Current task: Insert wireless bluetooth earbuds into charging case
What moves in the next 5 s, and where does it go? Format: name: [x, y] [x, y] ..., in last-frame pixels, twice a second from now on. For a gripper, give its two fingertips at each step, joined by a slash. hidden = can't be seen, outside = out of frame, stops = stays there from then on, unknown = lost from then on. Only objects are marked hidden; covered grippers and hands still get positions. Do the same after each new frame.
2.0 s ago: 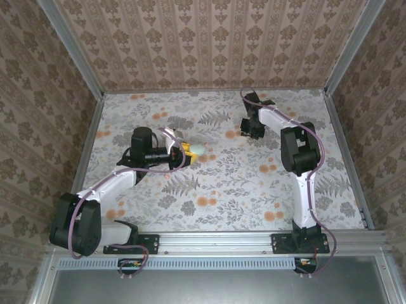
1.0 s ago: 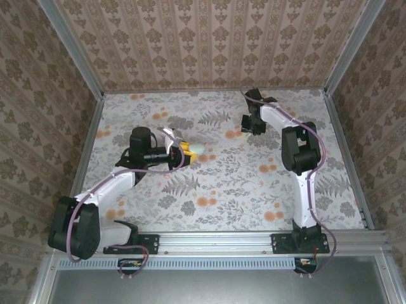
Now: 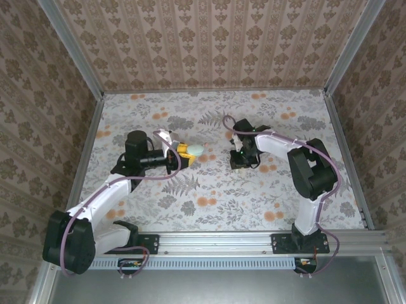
robot's right gripper: [240, 164]/[243, 164] [235, 164]/[242, 164] [241, 175]/[243, 176] [238, 171]/[240, 172] [234, 164]/[236, 165] [238, 156]/[241, 157] [244, 165]/[250, 169] [242, 164]/[246, 167] [243, 164]/[245, 165] [245, 155]/[247, 156] [226, 157]/[228, 158]

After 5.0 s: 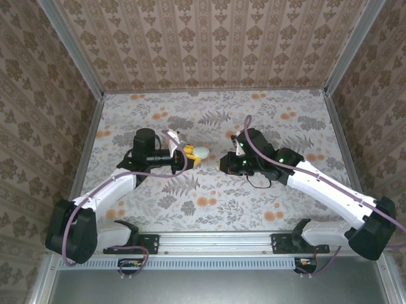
robot's right gripper: [226, 157]/[227, 158] [211, 151]/[213, 152] [212, 144]/[213, 145] [211, 148]/[213, 148] [207, 149]/[210, 149] [207, 150]/[210, 150] [207, 149]/[209, 149] [205, 149]/[210, 150] [204, 147]/[211, 148] [208, 144]/[214, 145] [210, 143]/[216, 144]

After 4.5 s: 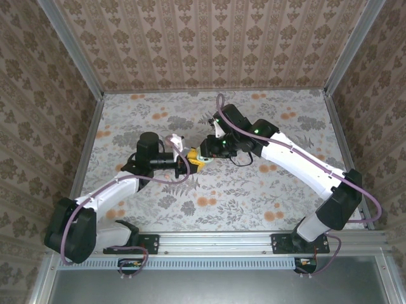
mint green charging case: [204, 155] [203, 153] [203, 151] [202, 149] [202, 146] stops
mint green earbud: [202, 158] hidden hidden hidden hidden hidden [199, 149] [199, 148] hidden hidden hidden
robot's left gripper: [204, 156]/[205, 163] [203, 154]/[204, 160] [203, 154]/[204, 160] [201, 150]/[202, 155] [201, 147]/[202, 152] [201, 148]/[202, 153] [202, 149]/[203, 154] [201, 148]/[202, 153] [201, 147]/[202, 152] stops
robot's right gripper: [208, 144]/[214, 145] [210, 143]/[216, 144] [213, 137]/[218, 138] [217, 135]/[223, 137] [217, 142]/[222, 143] [209, 140]/[214, 141] [208, 129]/[213, 130] [208, 129]/[214, 130] [211, 127]/[217, 128] [258, 125]/[263, 128] [269, 120]/[274, 123]

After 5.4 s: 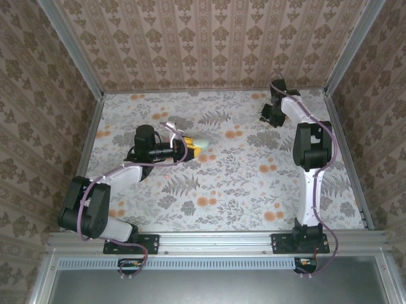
mint green charging case: [200, 143] [200, 143] [199, 143] [199, 143] [200, 142] [204, 146] [207, 147] stops
robot's left gripper: [200, 144]/[202, 149] [200, 144]/[201, 148] [199, 144]/[201, 148] [199, 144]/[201, 148] [199, 141]/[201, 145] [207, 148]/[208, 153] [207, 148]/[208, 153] [207, 151]/[208, 156] stops
robot's right gripper: [272, 119]/[278, 122] [272, 125]/[275, 126] [269, 125]/[274, 128] [270, 129]/[272, 130] [238, 144]/[240, 145] [219, 147]/[221, 147] [219, 145]/[221, 145] [220, 138]/[221, 138] stops

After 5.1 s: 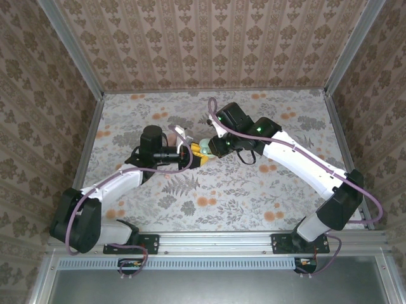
robot's left gripper: [208, 152]/[209, 157] [208, 152]/[209, 157] [208, 152]/[209, 157] [208, 152]/[209, 157] [208, 152]/[209, 157] [208, 152]/[209, 157] [208, 151]/[209, 156] [208, 151]/[209, 156] [208, 150]/[209, 156] [207, 145]/[208, 151] [209, 143]/[210, 149]
robot's right gripper: [218, 140]/[221, 139] [217, 141]/[221, 139] [215, 141]/[221, 139] [214, 142]/[221, 139] [214, 141]/[222, 140] [214, 141]/[221, 140] [214, 139]/[222, 138] [215, 138]/[222, 138] [233, 127]/[241, 128] [218, 132]/[226, 139] [209, 132]/[213, 137]

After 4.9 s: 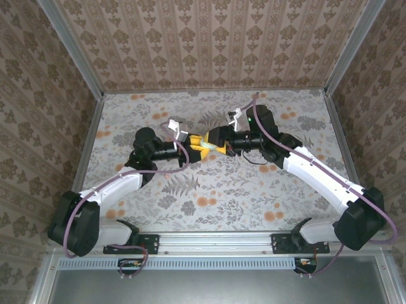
mint green charging case: [208, 144] [223, 139] [239, 134] [239, 139] [239, 141] [239, 141] hidden hidden hidden hidden hidden
robot's left gripper: [209, 143]/[210, 149] [202, 141]/[207, 160] [170, 138]/[185, 147] [167, 145]/[182, 147] [166, 144]/[182, 146] [156, 141]/[173, 141] [157, 142]/[172, 142] [166, 141]/[180, 143] [169, 141]/[179, 142] [181, 151]/[188, 153] [204, 160]/[208, 165]
robot's right gripper: [208, 132]/[215, 138] [210, 131]/[212, 134] [243, 123]/[245, 127] [242, 134]/[245, 137] [245, 134]/[254, 141] [248, 129]/[259, 133] [237, 138]/[249, 141] [237, 139]/[249, 142] [237, 137]/[249, 141] [242, 139]/[253, 145] [234, 138]/[243, 145]

